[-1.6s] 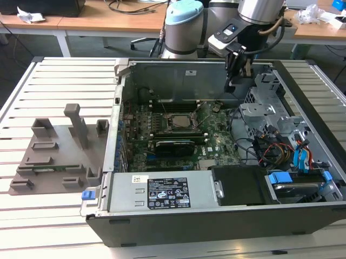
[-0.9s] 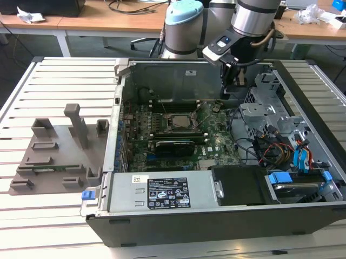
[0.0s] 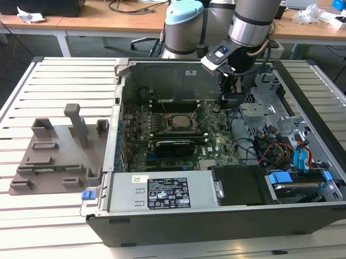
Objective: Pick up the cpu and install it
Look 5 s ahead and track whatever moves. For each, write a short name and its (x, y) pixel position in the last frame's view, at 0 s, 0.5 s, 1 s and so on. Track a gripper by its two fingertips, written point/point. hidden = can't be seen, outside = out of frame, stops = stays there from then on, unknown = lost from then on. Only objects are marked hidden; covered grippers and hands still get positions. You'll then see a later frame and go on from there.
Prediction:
metal CPU socket load plate: (201, 115) (201, 115) (200, 115) (199, 114) (198, 113) (197, 113) (195, 113) (195, 113) (195, 113) (193, 114) (190, 115)
gripper: (221, 105)/(221, 105) (221, 107)/(221, 107) (220, 109)/(220, 109) (211, 111)/(211, 111) (207, 111)/(207, 111) (204, 111)/(204, 111) (201, 111)/(201, 111) (201, 111)/(201, 111) (201, 111)/(201, 111) (200, 111)/(200, 111) (197, 112)/(197, 111)

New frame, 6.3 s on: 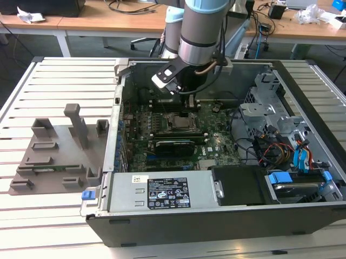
gripper: (181, 117)/(181, 117) (176, 120)/(176, 120) (174, 122)/(174, 121) (174, 122)/(174, 122) (178, 122)/(177, 122) (181, 121)/(181, 121) (181, 118)/(181, 118) (182, 115)/(182, 115) (182, 112)/(182, 111) (183, 108)/(183, 108) (183, 107)/(183, 106)

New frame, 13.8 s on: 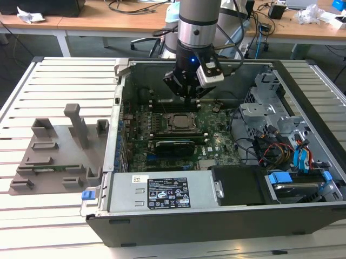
gripper: (187, 108)/(186, 108) (187, 108)/(187, 108) (187, 108)/(187, 108) (187, 108)/(187, 108) (188, 108)/(187, 108) (188, 108)/(187, 108) (182, 108)/(182, 108) (179, 107)/(178, 107) (175, 107)/(174, 107) (173, 107)/(173, 107) (170, 107)/(170, 107)

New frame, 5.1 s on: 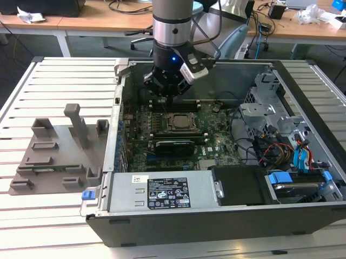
thin metal socket lever: (163, 106) (163, 106) (163, 106) (163, 106) (163, 106) (163, 105) (167, 106) (174, 107) (178, 108) stops
gripper: (169, 107)/(169, 107) (167, 107)/(166, 107) (162, 105)/(162, 105) (157, 102)/(157, 102) (154, 100)/(154, 100) (156, 100)/(156, 100) (162, 100)/(162, 100) (169, 100)/(169, 100) stops

